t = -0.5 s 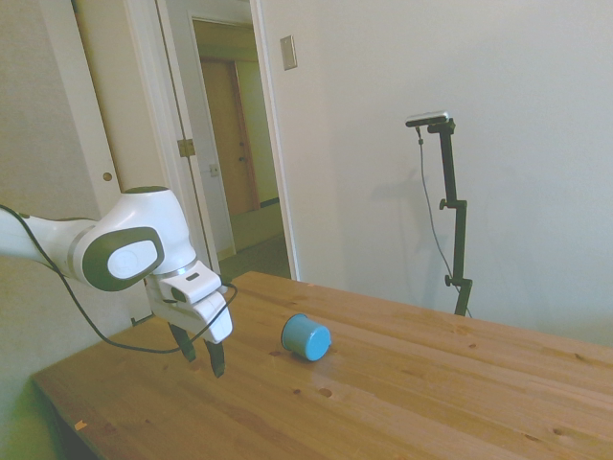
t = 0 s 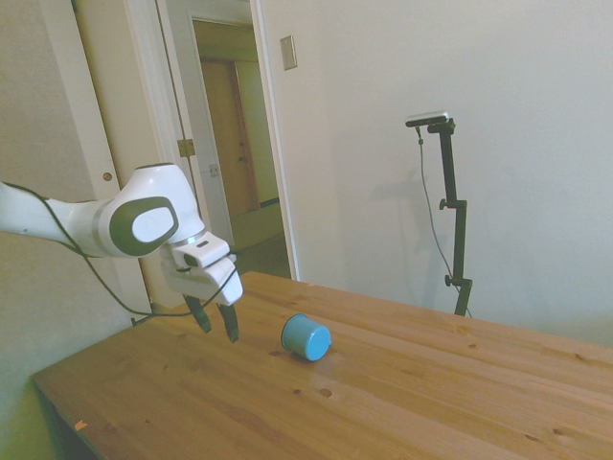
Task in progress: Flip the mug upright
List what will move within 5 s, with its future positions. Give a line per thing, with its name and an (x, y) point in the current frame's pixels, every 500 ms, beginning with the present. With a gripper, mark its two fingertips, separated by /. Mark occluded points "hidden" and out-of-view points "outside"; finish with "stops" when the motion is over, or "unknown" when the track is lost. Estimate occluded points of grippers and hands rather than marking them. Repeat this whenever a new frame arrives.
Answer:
blue mug: (306, 337) (306, 337) (306, 337) (306, 337) (306, 337) (306, 337) (305, 337) (305, 337) (297, 332) (289, 328) (281, 316)
gripper: (236, 340)/(212, 330) (275, 304)/(257, 302) (291, 301)/(275, 303) (309, 313)/(293, 319) (315, 315)/(300, 324) (316, 319)/(302, 329) (316, 322)/(302, 332) (312, 325)/(305, 330) (308, 326)/(306, 327) (300, 326)/(300, 326) (296, 316)/(296, 316)

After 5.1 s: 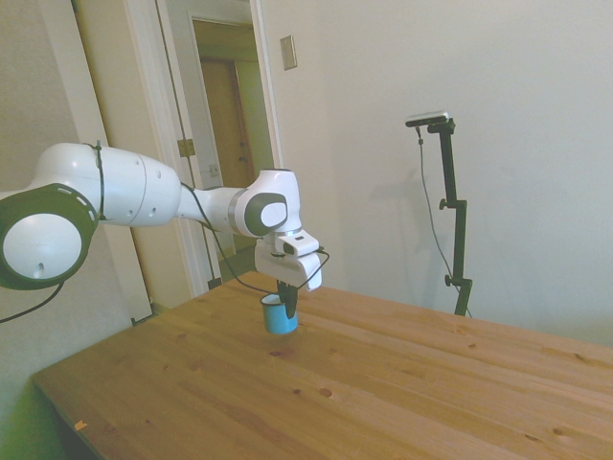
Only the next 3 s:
blue mug: (280, 313) (281, 322) (283, 331) (282, 338) stops
gripper: (294, 316)/(294, 316) (295, 307)/(295, 307) (298, 333)/(298, 333) (295, 339)/(295, 339) (295, 344)/(295, 344) stops

